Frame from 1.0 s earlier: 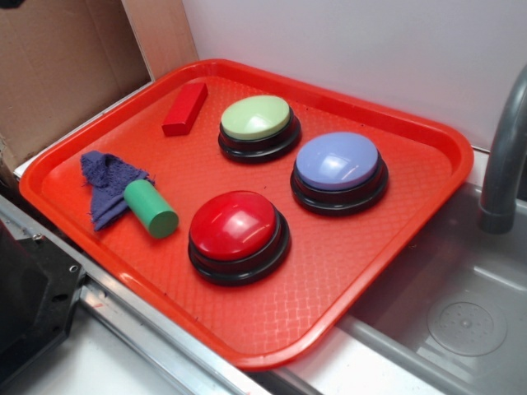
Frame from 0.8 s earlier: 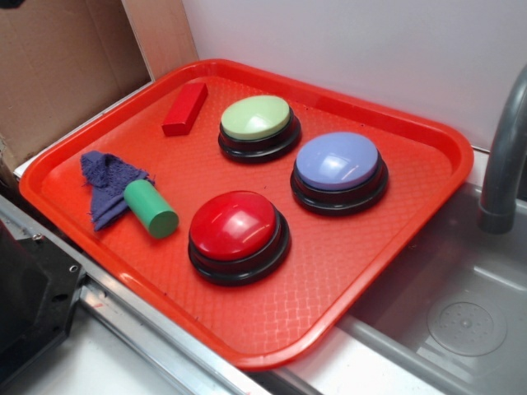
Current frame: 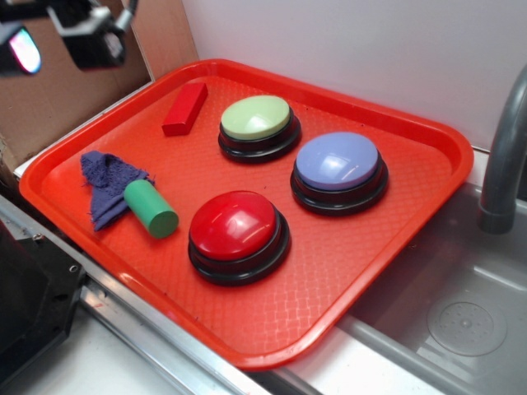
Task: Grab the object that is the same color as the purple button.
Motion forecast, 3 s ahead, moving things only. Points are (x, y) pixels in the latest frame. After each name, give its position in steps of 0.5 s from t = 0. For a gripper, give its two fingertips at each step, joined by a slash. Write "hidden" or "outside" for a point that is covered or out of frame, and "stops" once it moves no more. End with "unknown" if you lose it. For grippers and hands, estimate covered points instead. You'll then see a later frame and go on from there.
purple cloth: (110, 185) (110, 185) (110, 185) (109, 188) (103, 178) (94, 143) (86, 108)
green cylinder: (151, 209) (151, 209) (151, 209) (149, 210) (139, 216) (125, 224) (110, 233)
robot's right gripper: (36, 71)/(105, 62) (74, 125)/(136, 105) (74, 163)/(132, 145) (80, 177)/(133, 159) (95, 178)/(125, 166) (97, 150)/(123, 143) (117, 87)/(143, 88)

